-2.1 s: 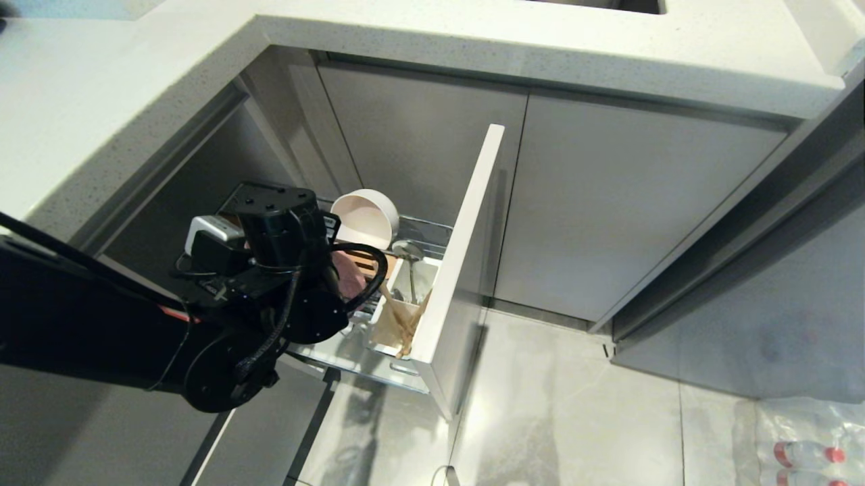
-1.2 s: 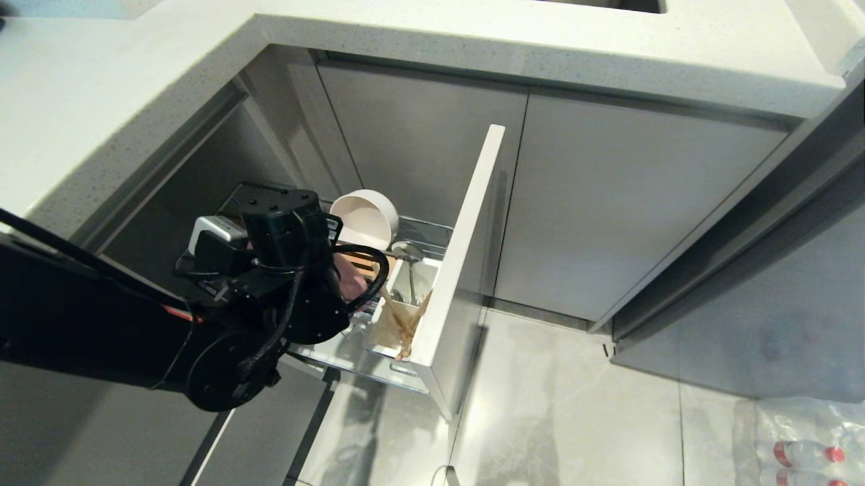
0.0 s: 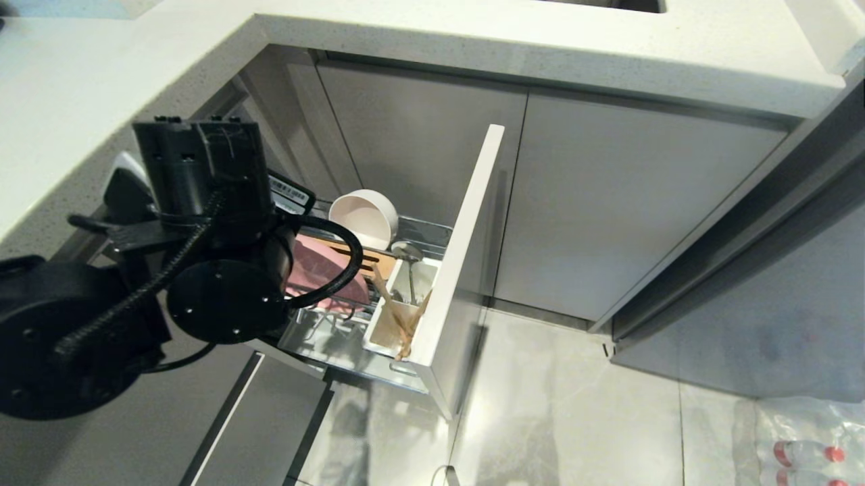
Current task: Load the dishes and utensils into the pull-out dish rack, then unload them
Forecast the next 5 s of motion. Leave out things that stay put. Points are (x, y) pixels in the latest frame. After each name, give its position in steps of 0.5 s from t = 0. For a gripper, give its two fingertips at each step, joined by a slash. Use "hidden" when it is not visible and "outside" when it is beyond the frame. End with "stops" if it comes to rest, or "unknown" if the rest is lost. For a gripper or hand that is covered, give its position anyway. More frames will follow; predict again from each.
robot's left gripper: (267, 208)/(274, 197) (191, 144)/(193, 142) outside outside outside outside outside outside outside outside (242, 154)/(243, 152)

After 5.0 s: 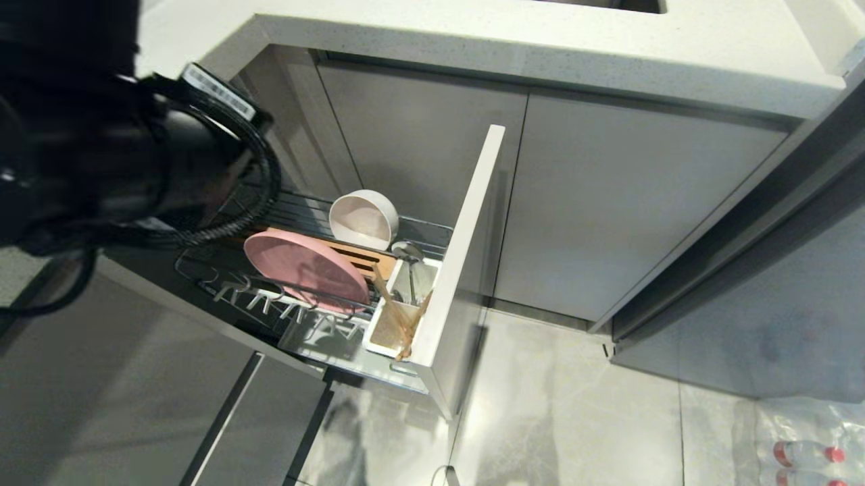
pink plate: (307, 273) (307, 273) (307, 273) (307, 273) (307, 273) (297, 271) (293, 254) (278, 205) (238, 130) (143, 36) (60, 18)
robot's left gripper: (242, 154)/(243, 152) (288, 228)/(302, 211) (271, 261)/(308, 214) (272, 278)/(314, 224) (277, 274)/(309, 233) (290, 251)/(296, 243) (287, 223)/(292, 215) (278, 151)/(283, 141) (210, 54)/(218, 38) outside outside

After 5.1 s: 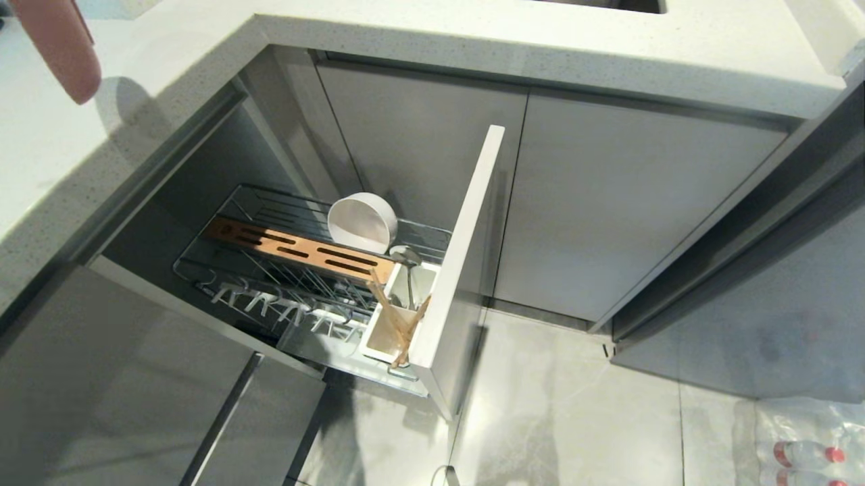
robot's left gripper: outside outside outside outside outside outside outside outside/(4, 123) outside outside (195, 126)/(196, 124)

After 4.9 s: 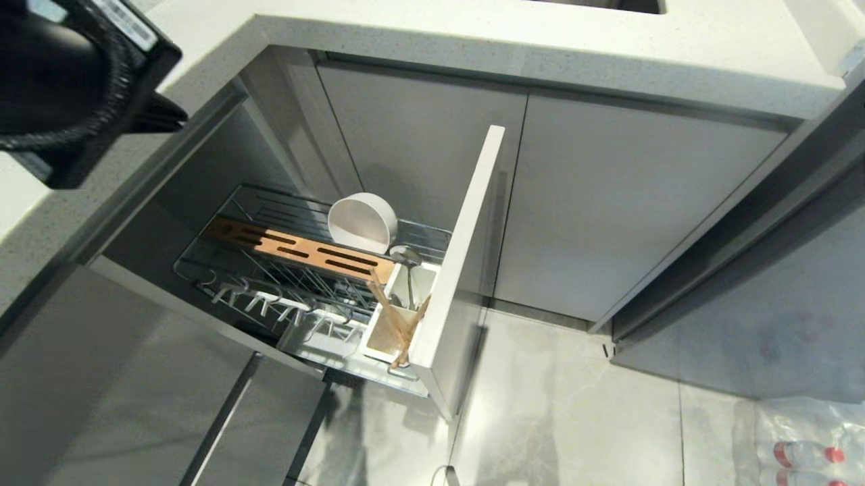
white bowl: (362, 224) (362, 224) (362, 224) (362, 224) (362, 224) (362, 224) (361, 224) (354, 223) (340, 220) (290, 159) (250, 108)
robot's left gripper: (169, 111)/(171, 109) (298, 196)/(300, 195) (342, 211)/(343, 210) (332, 213)/(361, 190) (344, 215)/(386, 181) (348, 217)/(393, 182) (352, 220)/(394, 189) (373, 204)/(376, 202) (372, 196)/(374, 194) (356, 142)/(357, 141) (219, 7)/(220, 4)

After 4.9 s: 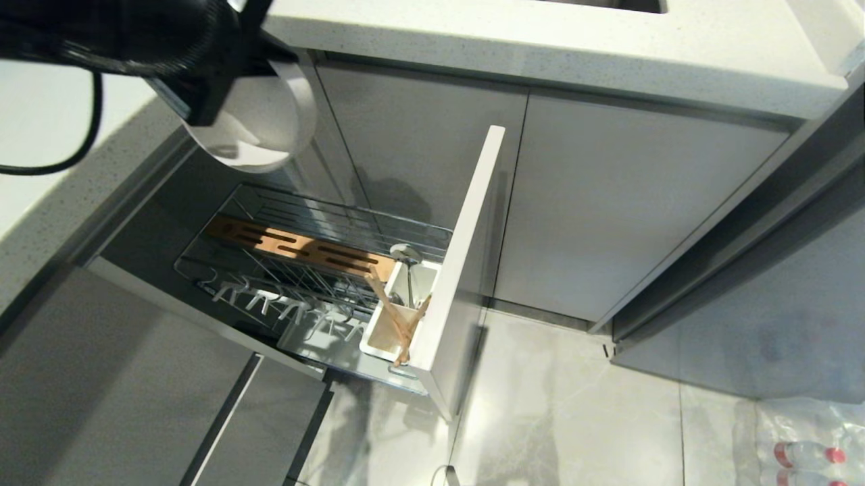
robot's left gripper: (288, 56)/(290, 54) outside outside outside outside outside outside outside outside outside outside

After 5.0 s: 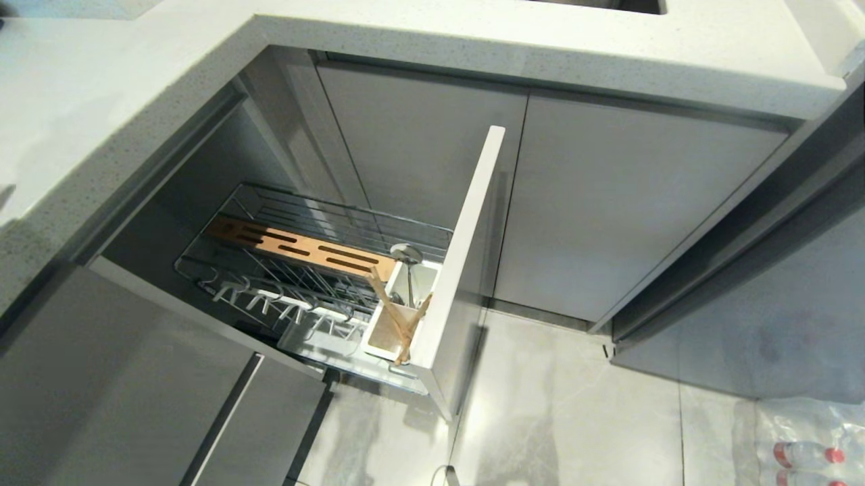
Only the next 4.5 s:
robot's left gripper: outside (223, 186)/(223, 184) (310, 273)/(311, 272) (337, 283)/(338, 283) (324, 291)/(365, 269) (334, 301)/(391, 269) (341, 300)/(406, 271) stops

